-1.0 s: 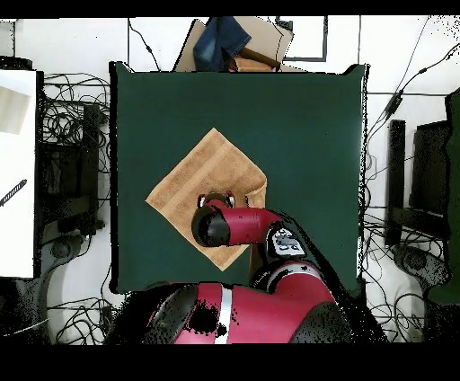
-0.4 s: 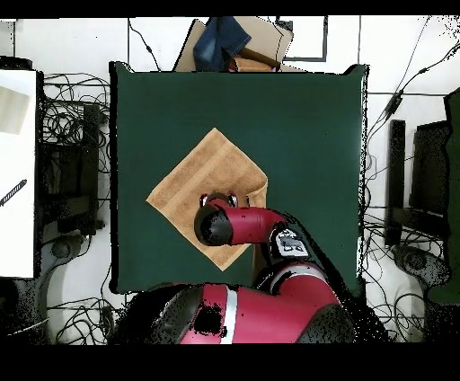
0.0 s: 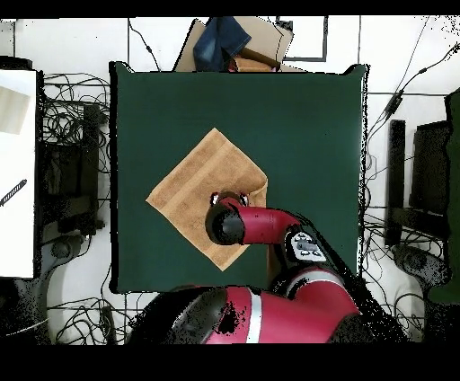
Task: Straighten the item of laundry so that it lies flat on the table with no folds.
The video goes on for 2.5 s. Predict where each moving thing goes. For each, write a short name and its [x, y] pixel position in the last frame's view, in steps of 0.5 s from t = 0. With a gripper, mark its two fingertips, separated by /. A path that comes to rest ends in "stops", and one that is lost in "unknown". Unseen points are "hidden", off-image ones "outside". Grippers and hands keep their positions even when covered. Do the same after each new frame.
robot gripper: [217, 198]/[241, 196] [226, 196]/[249, 196] [232, 197]/[256, 198] [247, 201]/[271, 203] [266, 205]/[290, 207] [270, 203]/[296, 205]

